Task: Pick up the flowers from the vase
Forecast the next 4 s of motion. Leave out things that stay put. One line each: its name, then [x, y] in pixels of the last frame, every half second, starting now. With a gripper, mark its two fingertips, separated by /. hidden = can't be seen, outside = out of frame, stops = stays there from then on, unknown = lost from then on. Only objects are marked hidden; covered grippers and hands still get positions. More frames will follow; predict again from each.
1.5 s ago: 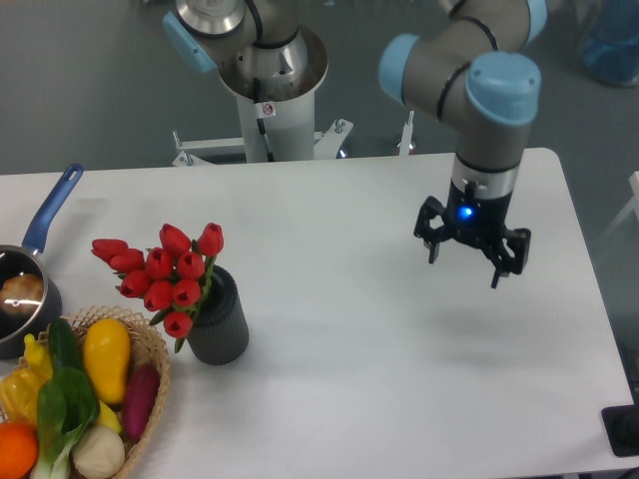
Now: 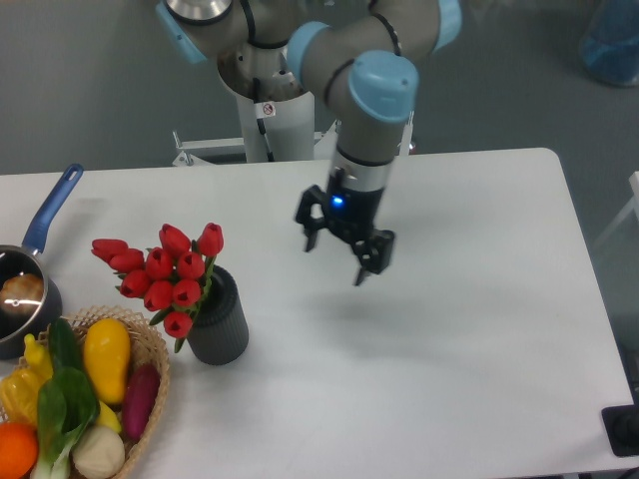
red tulip bouquet: [172, 279] [172, 279] [172, 279] [172, 279] [166, 279] [159, 255] [142, 213] [196, 171] [334, 188]
gripper: [353, 281]/[307, 250] [266, 284]/[227, 245] [226, 292]/[190, 247] [201, 287]/[188, 270] [196, 277]/[196, 277] [193, 261]/[193, 261] [173, 222]/[173, 222] [209, 181]/[209, 181] [365, 205]/[365, 205]

